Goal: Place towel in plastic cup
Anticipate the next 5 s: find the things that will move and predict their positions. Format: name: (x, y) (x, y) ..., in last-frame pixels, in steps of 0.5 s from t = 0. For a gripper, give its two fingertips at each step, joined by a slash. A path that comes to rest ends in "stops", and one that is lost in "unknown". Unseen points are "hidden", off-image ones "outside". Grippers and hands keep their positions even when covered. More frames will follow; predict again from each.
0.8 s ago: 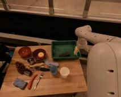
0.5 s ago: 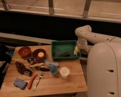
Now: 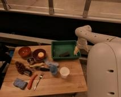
robot's right gripper: (76, 54)/(87, 51) (76, 54)/(87, 51) (76, 54)/(87, 51) (75, 55)/(86, 52) (65, 55)/(76, 52) (57, 57)/(67, 53) (56, 57)/(67, 54) (49, 62)/(60, 58) (51, 63)/(62, 59) (52, 62)/(64, 59) (50, 65)/(61, 62)

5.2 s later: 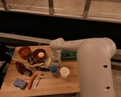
light blue-gray towel: (51, 63) (51, 63) (51, 63) (50, 62) (49, 62) (50, 63) (52, 65) (54, 68) (52, 69) (51, 69) (51, 69)
robot's right gripper: (49, 65)/(60, 62) (48, 66)/(58, 63) (47, 66)/(57, 63) (49, 66)/(54, 64) (52, 63)/(53, 63) (54, 58)/(55, 58) (60, 61)/(61, 61) (59, 66)/(60, 66) (55, 69)/(57, 68) (51, 70)/(57, 65) (51, 70)/(59, 64)

